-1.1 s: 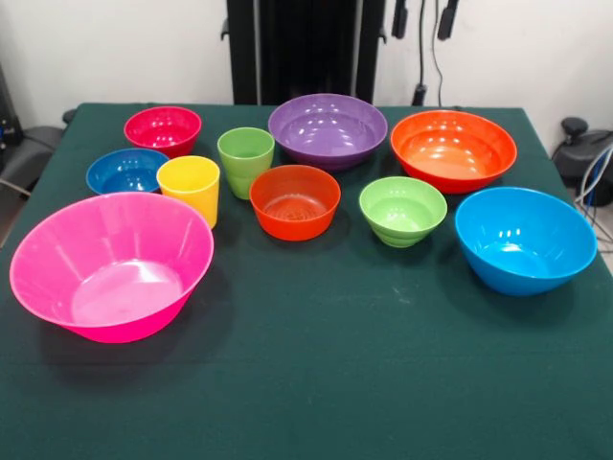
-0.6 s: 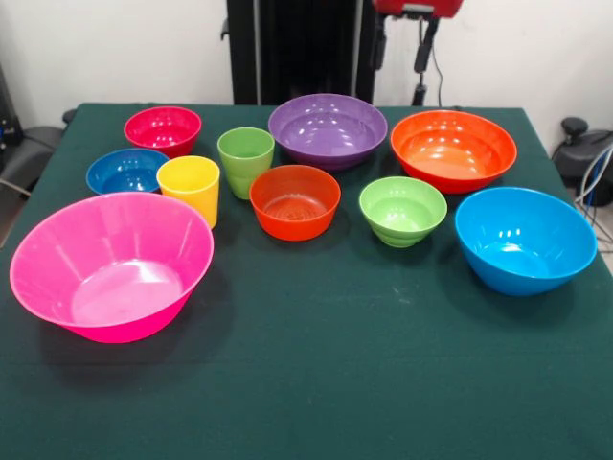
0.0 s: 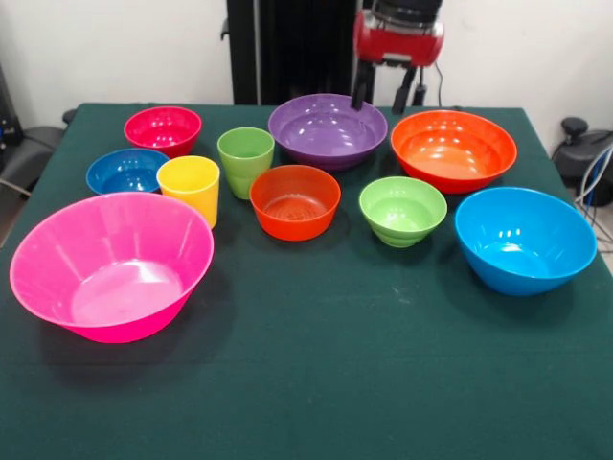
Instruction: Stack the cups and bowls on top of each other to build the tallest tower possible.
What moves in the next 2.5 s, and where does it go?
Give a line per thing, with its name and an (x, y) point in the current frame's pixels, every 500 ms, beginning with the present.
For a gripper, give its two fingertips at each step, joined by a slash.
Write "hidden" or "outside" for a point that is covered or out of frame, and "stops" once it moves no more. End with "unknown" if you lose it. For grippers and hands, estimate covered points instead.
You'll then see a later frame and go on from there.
gripper: (393, 118)/(362, 116) (387, 159)/(358, 157) (393, 162)/(365, 161) (393, 162)/(365, 160) (395, 162)/(367, 160) (400, 169)/(370, 166)

